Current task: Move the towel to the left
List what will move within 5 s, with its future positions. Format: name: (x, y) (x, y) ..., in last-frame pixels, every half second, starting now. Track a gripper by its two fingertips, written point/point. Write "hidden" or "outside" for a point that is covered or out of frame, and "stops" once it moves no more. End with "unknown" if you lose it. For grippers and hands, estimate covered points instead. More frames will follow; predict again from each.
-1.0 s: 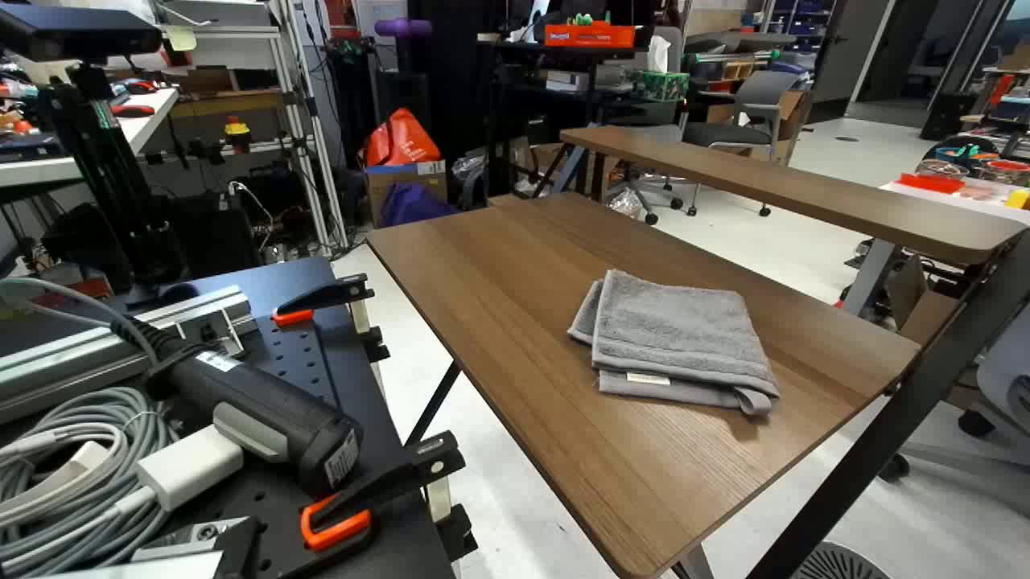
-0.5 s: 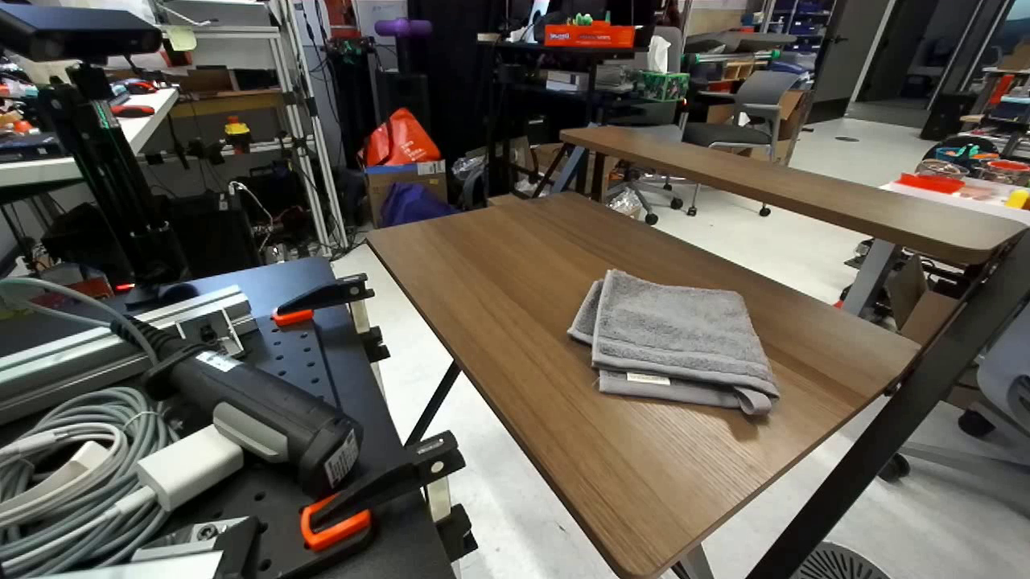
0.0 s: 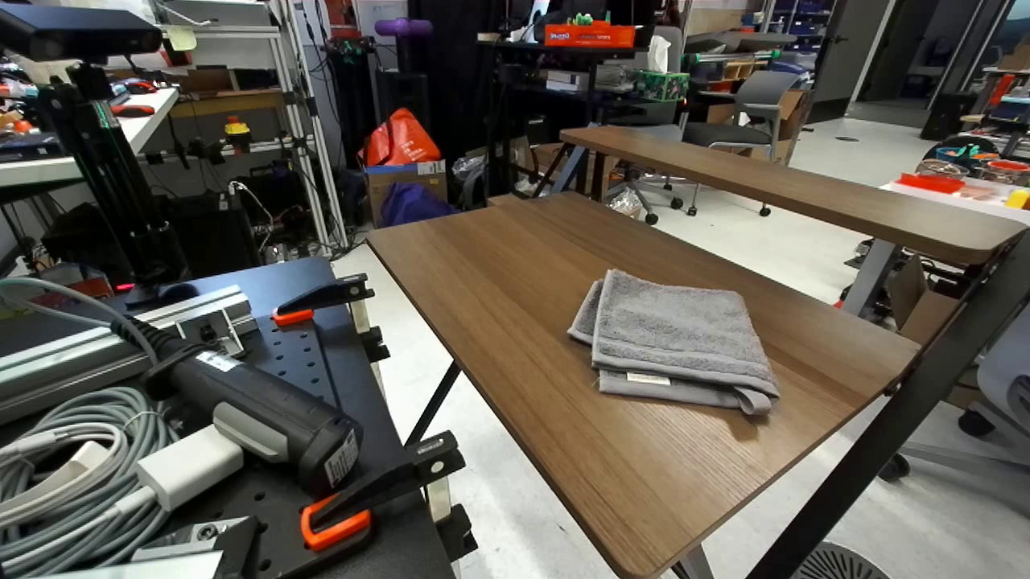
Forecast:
folded gray towel: (676, 341) (676, 341) (676, 341) (676, 341) (676, 341) (676, 341) (676, 341) (676, 341) (676, 341) (659, 334) (617, 309)
gripper: outside outside outside (523, 22)/(553, 22) (600, 128)/(634, 111) (660, 209)/(704, 187) (679, 287)/(725, 263) (640, 343)/(690, 319) (623, 348)/(675, 328) (611, 342)/(660, 323) (586, 328)/(627, 308)

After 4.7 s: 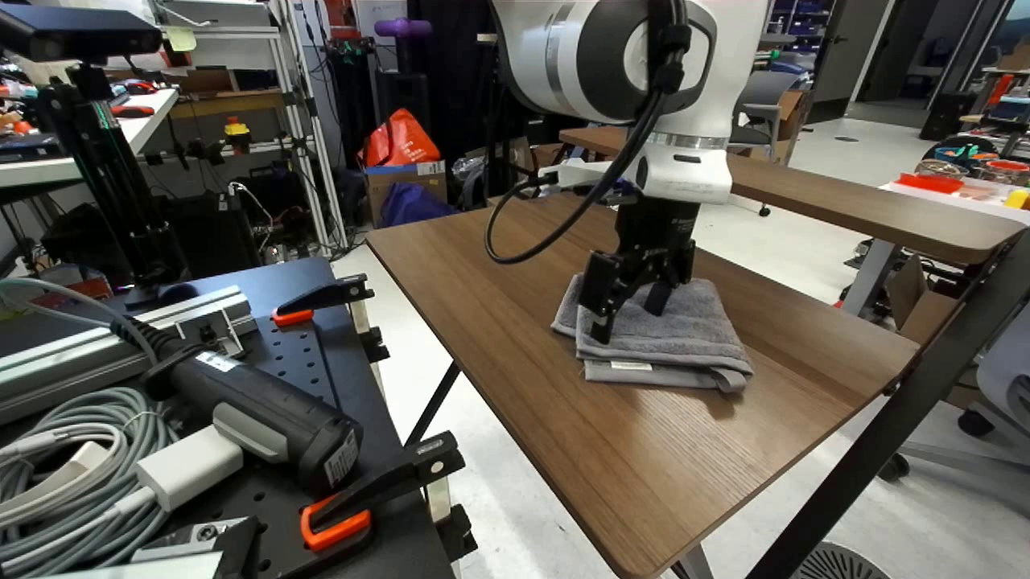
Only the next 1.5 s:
folded gray towel: (652, 331) (600, 298) (549, 265) (522, 247)
gripper: (602, 340)/(649, 321) (573, 317)/(611, 298) (521, 283)/(549, 266) (488, 261)/(510, 246)

